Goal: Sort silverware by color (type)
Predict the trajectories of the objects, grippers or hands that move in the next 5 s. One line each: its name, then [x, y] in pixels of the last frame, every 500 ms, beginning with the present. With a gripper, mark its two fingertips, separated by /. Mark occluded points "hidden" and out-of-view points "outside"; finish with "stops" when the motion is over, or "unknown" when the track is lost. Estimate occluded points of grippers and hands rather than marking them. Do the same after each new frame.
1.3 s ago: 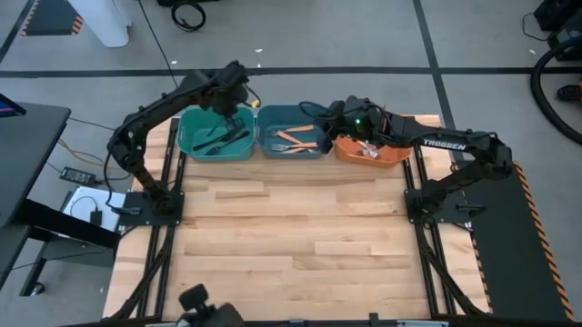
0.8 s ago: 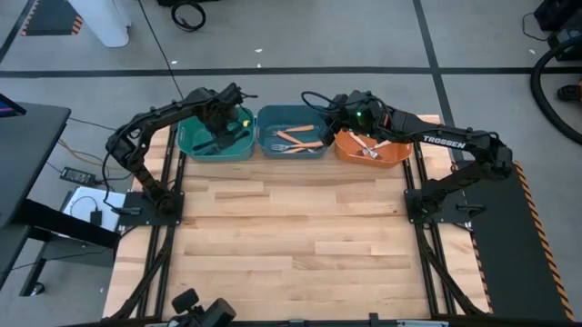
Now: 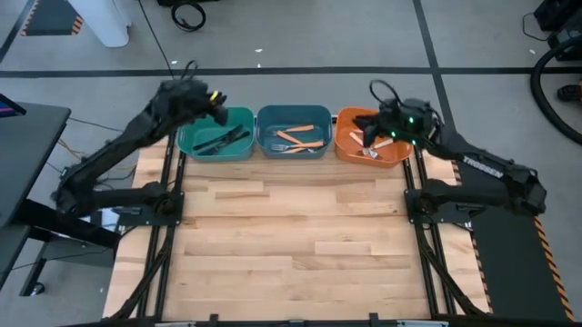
robot's left gripper: [222, 93]/[227, 96] [223, 129]/[226, 132] [232, 154]/[233, 156] [230, 166]/[231, 168] [229, 168]/[230, 169] [225, 157]/[226, 158] [217, 150]/[218, 152] [222, 165]/[222, 167] [224, 180]/[223, 182] stops
robot's right gripper: [352, 119]/[355, 116] [350, 143]/[352, 140] [351, 159]/[353, 156] [352, 158]/[354, 154] [352, 157]/[354, 154] [363, 147]/[365, 142] [387, 141]/[388, 135] [389, 152]/[389, 146] [391, 176]/[388, 169] stops

